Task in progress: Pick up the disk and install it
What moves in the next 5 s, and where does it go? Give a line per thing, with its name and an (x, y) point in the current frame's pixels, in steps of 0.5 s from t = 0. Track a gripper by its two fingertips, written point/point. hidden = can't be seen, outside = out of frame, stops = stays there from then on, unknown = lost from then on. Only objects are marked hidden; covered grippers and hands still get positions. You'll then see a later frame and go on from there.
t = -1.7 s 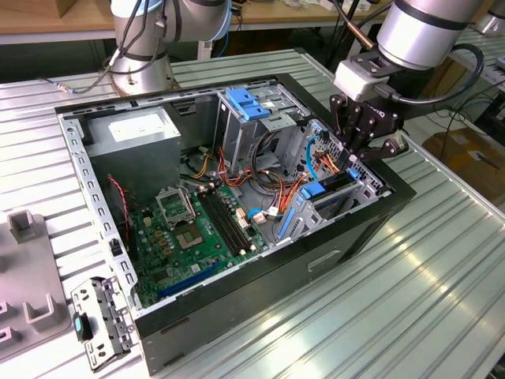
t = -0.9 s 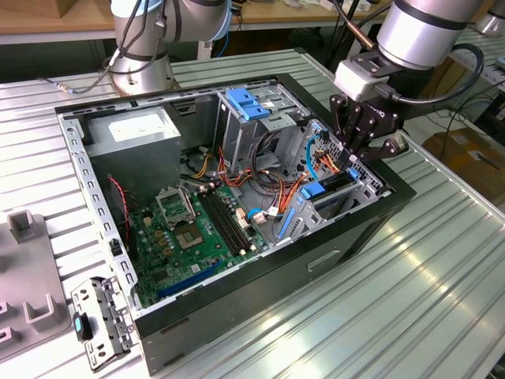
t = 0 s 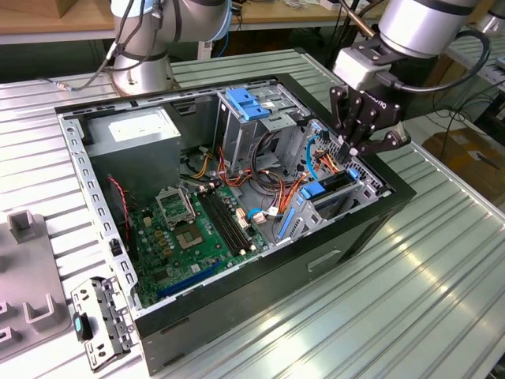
gripper: (344, 158)/(344, 158) (348, 149)/(348, 150) (349, 143)/(350, 143) (346, 139)/(347, 139) (339, 132)/(339, 133) (333, 129)/(333, 129) (331, 131)/(331, 131) (329, 131)/(329, 131) (325, 129)/(325, 129) stops

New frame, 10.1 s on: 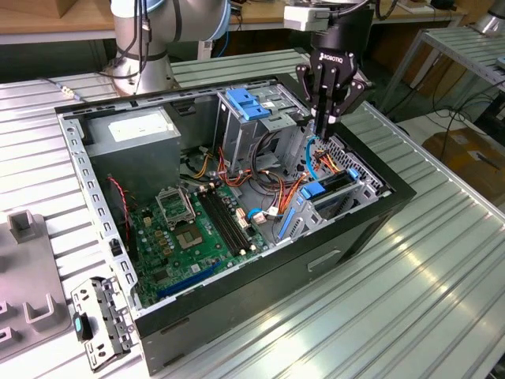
gripper: (321, 132)/(328, 135) (324, 135)/(329, 138) (326, 140)/(329, 141) (325, 142)/(332, 144) (327, 143)/(330, 144) (323, 145)/(326, 146) (319, 146)/(322, 147) (319, 146)/(322, 147) (319, 146)/(322, 147) (320, 150)/(323, 151) (327, 158)/(330, 159)

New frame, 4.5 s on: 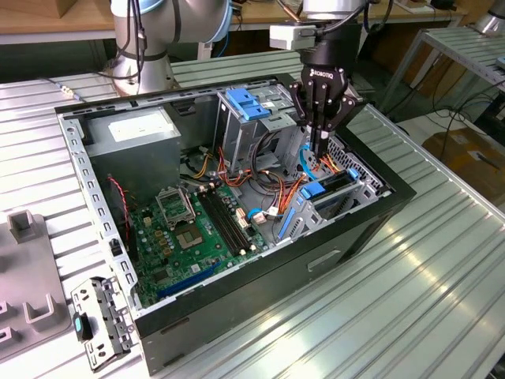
gripper: (320, 150)/(323, 151) (327, 158)/(330, 159) (329, 161)/(332, 162) (331, 161)/(334, 163) (335, 166)/(338, 167) (335, 168)/(338, 170) stops

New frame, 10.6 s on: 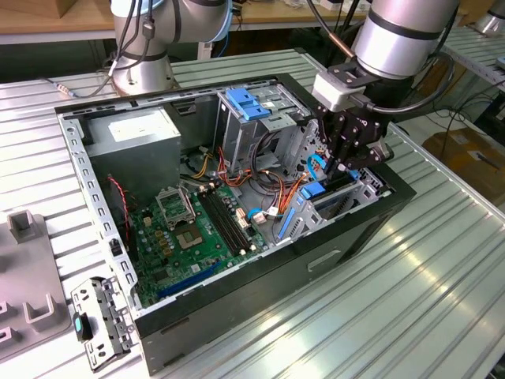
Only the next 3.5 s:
gripper: (333, 171)/(335, 174) (333, 171)/(336, 174) (332, 173)/(335, 175) (332, 174)/(334, 177) (332, 174)/(334, 177) (335, 163)/(341, 169) (340, 163)/(341, 164) (340, 163)/(340, 163)

